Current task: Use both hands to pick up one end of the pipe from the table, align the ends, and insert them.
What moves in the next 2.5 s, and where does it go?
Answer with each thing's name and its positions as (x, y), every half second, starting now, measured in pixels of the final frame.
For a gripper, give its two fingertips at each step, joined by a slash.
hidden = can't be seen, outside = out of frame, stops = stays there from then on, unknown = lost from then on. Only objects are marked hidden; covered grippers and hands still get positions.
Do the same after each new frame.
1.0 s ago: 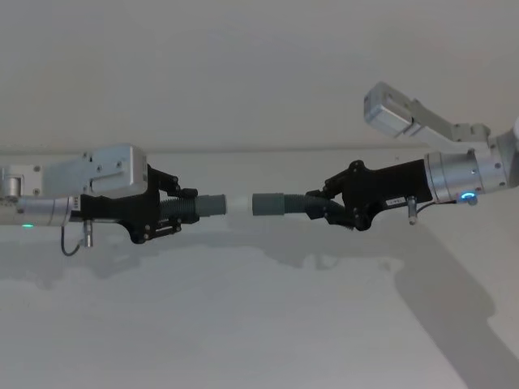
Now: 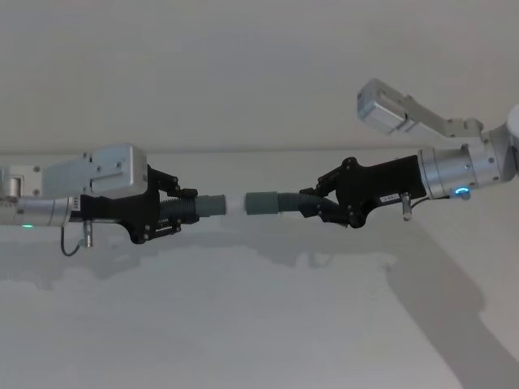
gray corrugated pipe with gray cuff: (295, 205) (289, 202) (291, 199) (289, 201) (287, 203) (285, 203)
robot's right gripper: (300, 208)/(300, 199) (294, 204)/(294, 194) (296, 201)/(296, 191) (296, 203)/(296, 193) (291, 206)/(291, 196) (290, 207)/(289, 197)

